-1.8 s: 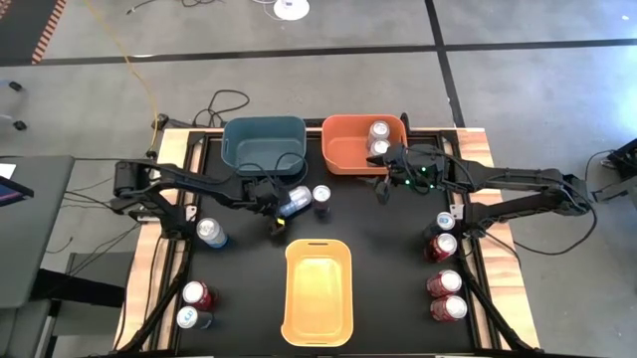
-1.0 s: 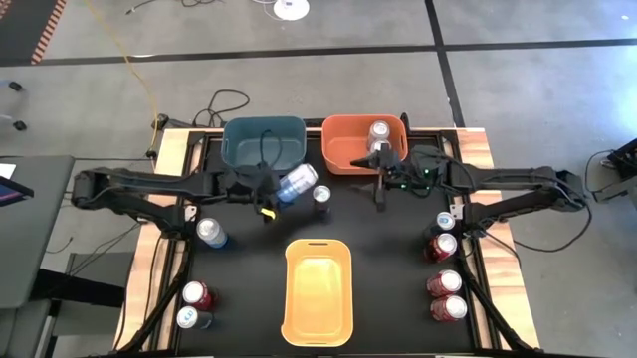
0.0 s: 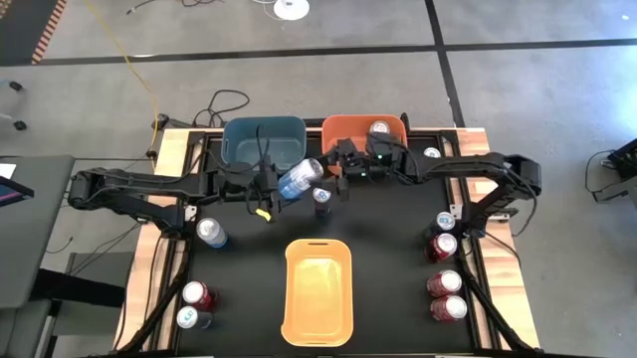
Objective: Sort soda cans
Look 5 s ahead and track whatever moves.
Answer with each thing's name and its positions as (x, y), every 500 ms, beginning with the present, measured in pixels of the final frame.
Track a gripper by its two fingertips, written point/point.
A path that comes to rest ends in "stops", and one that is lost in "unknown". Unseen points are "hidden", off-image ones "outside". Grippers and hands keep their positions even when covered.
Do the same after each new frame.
blue and white can: (301, 178) (300, 176) (313, 165) (334, 150) (353, 137) (358, 141) stops
left gripper: (300, 197)/(286, 176) (300, 196)/(286, 175) (297, 195)/(282, 169) (293, 194)/(279, 168) (290, 195)/(277, 169) (290, 193)/(277, 169) (289, 192)/(276, 168) (287, 191)/(274, 168) (274, 197)/(266, 176) (251, 215)/(254, 192) (228, 233)/(242, 208)
right gripper: (313, 183)/(310, 159) (308, 178)/(308, 158) (320, 165)/(321, 146) (339, 154)/(339, 135) (356, 148)/(352, 130) (357, 151)/(355, 134) (357, 153)/(355, 135) (359, 152)/(354, 133) (363, 158)/(356, 139) (364, 180)/(361, 163) (366, 202)/(365, 187)

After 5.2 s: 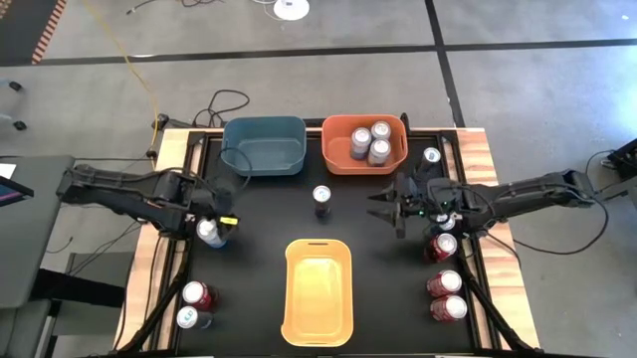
blue and white can: (212, 234) (212, 234) (212, 234) (210, 235) (222, 230) (242, 210) (270, 202) (300, 198) (323, 196) (318, 203) (319, 203)
slim Red Bull can: (321, 202) (321, 202) (321, 202) (321, 202) (321, 202) (321, 202) (335, 204) (351, 206) (365, 209) (367, 214) (367, 216)
left gripper: (219, 240)/(237, 215) (206, 239)/(229, 223) (199, 241)/(226, 231) (202, 244)/(223, 232) (212, 244)/(232, 226) (234, 225)/(247, 205) (263, 217)/(273, 197) (293, 213)/(301, 193) (316, 211)/(323, 191) stops
right gripper: (366, 211)/(367, 197) (358, 217)/(360, 199) (352, 221)/(354, 200) (351, 219)/(353, 198) (351, 217)/(353, 196) (355, 214)/(357, 193) (361, 213)/(363, 192) (367, 213)/(369, 192) (370, 213)/(373, 192) (360, 213)/(364, 192) (347, 209)/(355, 190)

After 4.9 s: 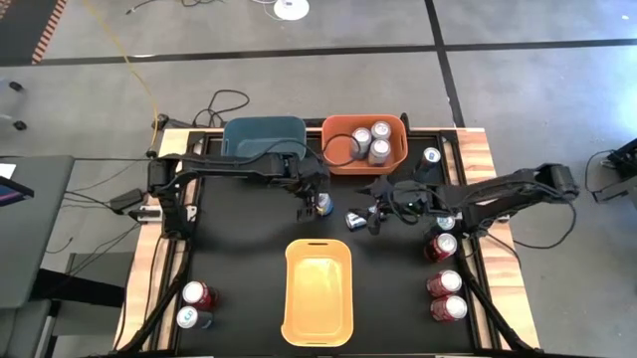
blue and white can: (320, 203) (318, 203) (317, 203) (316, 203) (316, 203) (317, 202) (323, 192) (338, 171) (357, 153) stops
left gripper: (316, 216)/(321, 196) (315, 216)/(320, 196) (314, 216)/(319, 196) (311, 216)/(316, 196) (310, 217)/(316, 197) (312, 217)/(317, 196) (304, 209)/(306, 187) (285, 190)/(280, 167) (270, 192)/(263, 169) stops
right gripper: (348, 210)/(355, 191) (343, 206)/(352, 186) (338, 202)/(348, 182) (331, 204)/(339, 181) (320, 207)/(326, 184) (314, 206)/(319, 186) (318, 196)/(326, 178) (334, 175)/(343, 155) (353, 157)/(362, 140) stops

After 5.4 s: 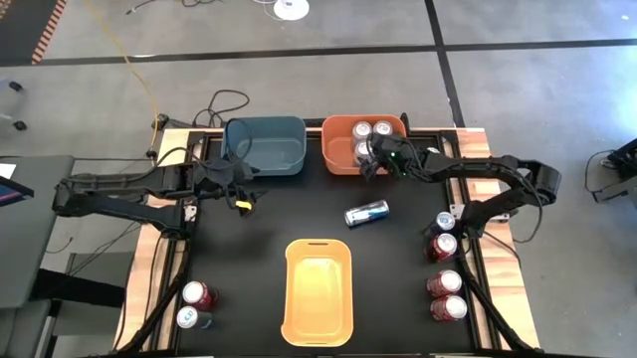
slim Red Bull can: (366, 214) (366, 214) (366, 214) (366, 214) (366, 214) (366, 214) (363, 211) (359, 208) (353, 203) (337, 186) (332, 186)
left gripper: (269, 191)/(262, 169) (269, 191)/(262, 169) (269, 190)/(262, 169) (269, 190)/(262, 169) (276, 195)/(271, 173) (284, 201)/(280, 177) (286, 202)/(282, 178) (286, 202)/(282, 178) (288, 202)/(285, 178) (303, 205)/(302, 181) (315, 203)/(313, 174)
right gripper: (356, 161)/(366, 144) (366, 165)/(370, 142) (387, 161)/(389, 141) (386, 161)/(389, 142) (383, 187)/(382, 166) (380, 214)/(376, 190) (372, 218)/(370, 196) (363, 216)/(364, 197) (353, 212)/(357, 195) (342, 198)/(346, 179) (337, 198)/(342, 179)

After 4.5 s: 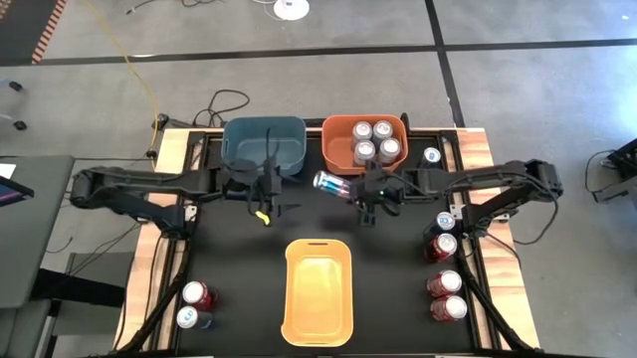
slim Red Bull can: (337, 186) (332, 186) (327, 189) (322, 192) (318, 190) (317, 186) (316, 184) (318, 186) (320, 188) (304, 192) (299, 196)
left gripper: (303, 205)/(302, 181) (315, 203)/(313, 174) (314, 202)/(313, 176) (314, 201)/(313, 178) (311, 199)/(311, 177) (308, 195)/(307, 175) (305, 195)/(305, 174) (305, 199)/(304, 177) (305, 203)/(303, 180) (308, 203)/(307, 179) (308, 203)/(304, 184)
right gripper: (342, 198)/(346, 179) (337, 198)/(342, 179) (333, 201)/(337, 181) (328, 205)/(332, 183) (329, 204)/(332, 181) (334, 201)/(336, 175) (336, 198)/(336, 172) (334, 197)/(333, 173) (331, 195)/(329, 174) (311, 198)/(308, 179) (303, 200)/(300, 183)

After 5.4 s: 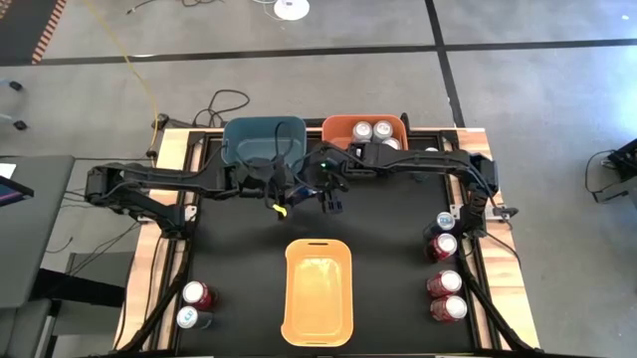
slim Red Bull can: (299, 195) (298, 194) (298, 194) (298, 167) (287, 135) (289, 133) (289, 132) (291, 133) (295, 137) (298, 142) (295, 149)
left gripper: (307, 201)/(301, 185) (306, 200)/(299, 185) (306, 200)/(299, 185) (304, 174)/(293, 159) (296, 141)/(282, 126) (298, 137)/(282, 124) (298, 136)/(282, 123) (300, 136)/(285, 123) (304, 141)/(289, 128) (307, 145)/(292, 131) (305, 148)/(289, 132)
right gripper: (302, 199)/(298, 182) (301, 199)/(296, 180) (301, 200)/(295, 177) (325, 175)/(322, 152) (341, 175)/(341, 154) (340, 179)/(341, 157) stops

